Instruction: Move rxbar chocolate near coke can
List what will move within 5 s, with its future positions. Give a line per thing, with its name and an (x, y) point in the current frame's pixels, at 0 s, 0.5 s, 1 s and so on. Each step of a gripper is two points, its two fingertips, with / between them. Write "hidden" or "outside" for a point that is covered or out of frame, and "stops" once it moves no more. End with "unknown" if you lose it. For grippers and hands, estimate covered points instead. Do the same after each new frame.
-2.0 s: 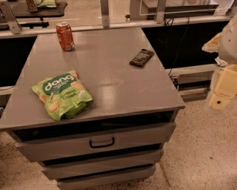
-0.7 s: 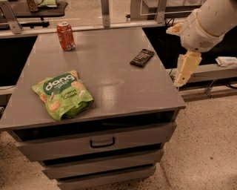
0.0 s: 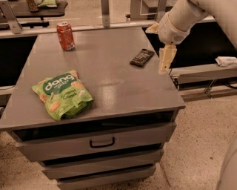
dark chocolate rxbar: (142, 58) (142, 58) (142, 58) (142, 58) (142, 58) (142, 58) (142, 58) (142, 58) (142, 59) (137, 55) (132, 48)
robot gripper with yellow fingers: (146, 32)/(162, 73) (144, 31)/(162, 73) (143, 31)/(162, 72) (140, 30)/(163, 68) (136, 32)/(163, 64) (130, 35)/(161, 63) (123, 41)/(156, 64) (126, 50)/(151, 65) (132, 56)/(148, 65) (131, 55)/(141, 61) (129, 47)/(135, 52)

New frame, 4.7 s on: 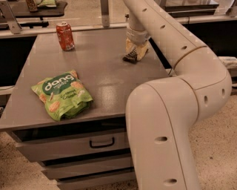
dark chocolate rxbar: (136, 54) (130, 46) (122, 40) (115, 37) (112, 36) (95, 35) (85, 37) (78, 40) (78, 44) (79, 47) (79, 48)
robot gripper with yellow fingers: (130, 55)/(138, 60) (129, 44)/(133, 48) (123, 37)/(127, 41) (118, 34)/(121, 38) (115, 33)/(118, 37) (97, 33)/(101, 37) (85, 35)/(90, 40) (78, 39)/(83, 43) (78, 42)/(82, 46) (77, 40)/(84, 49) (72, 27)/(89, 53)

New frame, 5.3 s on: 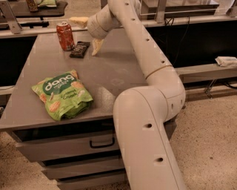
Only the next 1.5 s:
robot gripper with yellow fingers: (69, 19)/(93, 55) (70, 20)/(94, 56) (70, 23)/(94, 56) (84, 29)/(94, 43)

